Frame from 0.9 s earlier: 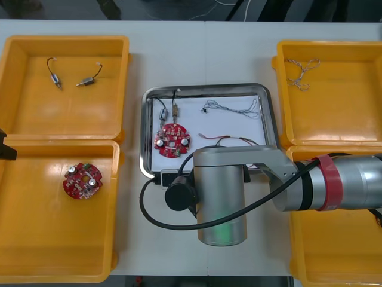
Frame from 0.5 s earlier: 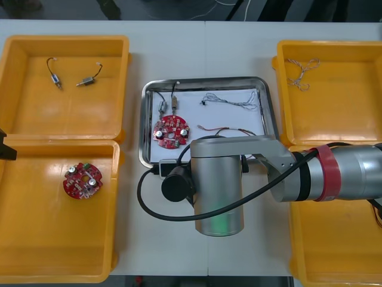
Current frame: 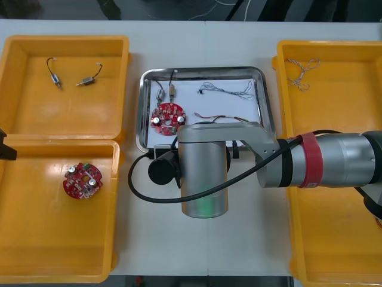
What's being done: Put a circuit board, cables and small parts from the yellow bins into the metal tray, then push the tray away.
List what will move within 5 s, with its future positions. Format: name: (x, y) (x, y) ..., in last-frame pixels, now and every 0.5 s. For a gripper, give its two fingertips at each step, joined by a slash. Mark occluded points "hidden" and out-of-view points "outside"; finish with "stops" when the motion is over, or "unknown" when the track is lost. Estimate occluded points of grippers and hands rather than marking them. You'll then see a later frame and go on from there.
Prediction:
metal tray: (205, 109) (202, 99) (200, 88) (199, 78) (199, 72) (198, 74) (198, 78) stops
right gripper: (205, 143)/(205, 149) (201, 131)/(201, 136) (200, 120)/(200, 125) (198, 109)/(198, 114) (198, 102)/(198, 107) (198, 104)/(198, 110) (198, 109)/(198, 115) (198, 106)/(198, 124) (194, 108)/(194, 127) (207, 108)/(204, 127) (249, 105)/(241, 120)

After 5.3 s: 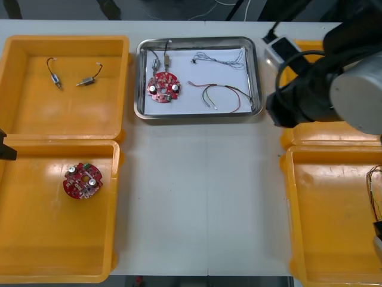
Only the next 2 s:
right gripper: (284, 108)/(276, 118) (337, 130)/(340, 127) (372, 149)/(380, 135) (376, 156)/(381, 139) (374, 155)/(381, 138)

